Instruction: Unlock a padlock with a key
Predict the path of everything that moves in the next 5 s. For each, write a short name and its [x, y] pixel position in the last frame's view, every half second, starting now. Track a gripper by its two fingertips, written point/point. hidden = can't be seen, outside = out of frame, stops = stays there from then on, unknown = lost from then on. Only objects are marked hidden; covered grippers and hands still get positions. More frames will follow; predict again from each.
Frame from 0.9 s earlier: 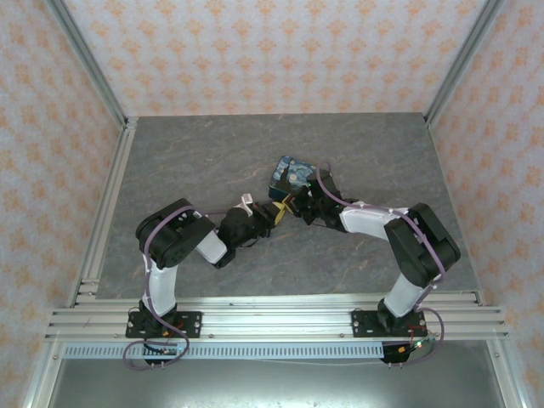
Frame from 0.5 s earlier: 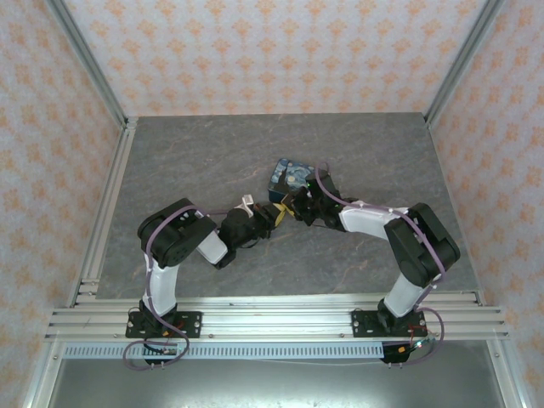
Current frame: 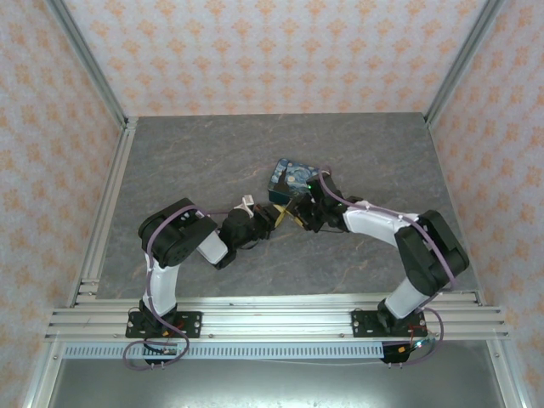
Starry Night tin box: [295, 184] [295, 184] [290, 189] [275, 194] [269, 200] [266, 201] [262, 202] [259, 202] stops
small blue padlock: [285, 207] [284, 207] [275, 205] [249, 204] [245, 212] [240, 211] [236, 211] [233, 210] [233, 209] [232, 206] [227, 197]
robot's left gripper: [284, 210]/[284, 210] [281, 211]/[282, 210] [272, 208]/[273, 208] [246, 207]/[246, 207] [242, 216]/[242, 216] [234, 215]/[234, 215] [232, 214]/[233, 214] [232, 215]/[232, 215] [232, 213]/[233, 213] [233, 212]/[234, 211] [228, 202]/[229, 201]
robot's right gripper: [286, 213]/[294, 219] [300, 205]/[311, 210] [312, 188]/[324, 191] [312, 196]/[324, 199] [307, 199]/[319, 203] [305, 206]/[316, 210] [302, 209]/[313, 213] [297, 211]/[308, 215] [295, 213]/[304, 217] stops

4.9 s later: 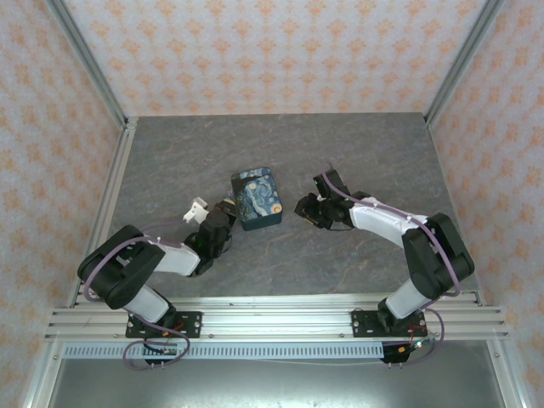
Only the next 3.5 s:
small blue padlock: [230, 196] [218, 201] [212, 211] [208, 219] stops
robot's left gripper: [229, 202]/[230, 202] [217, 204]/[217, 203] [202, 219]/[202, 219] [202, 223]/[207, 218] [172, 203]/[196, 193] [158, 178]/[191, 178] [155, 194]/[185, 190] [168, 189]/[198, 188]
robot's right gripper: [295, 214]/[304, 218] [296, 215]/[305, 218] [288, 225]/[298, 228] [289, 227]/[301, 229] [313, 197]/[334, 198] [368, 188]/[401, 190] [372, 194]/[402, 197] [372, 188]/[402, 192]

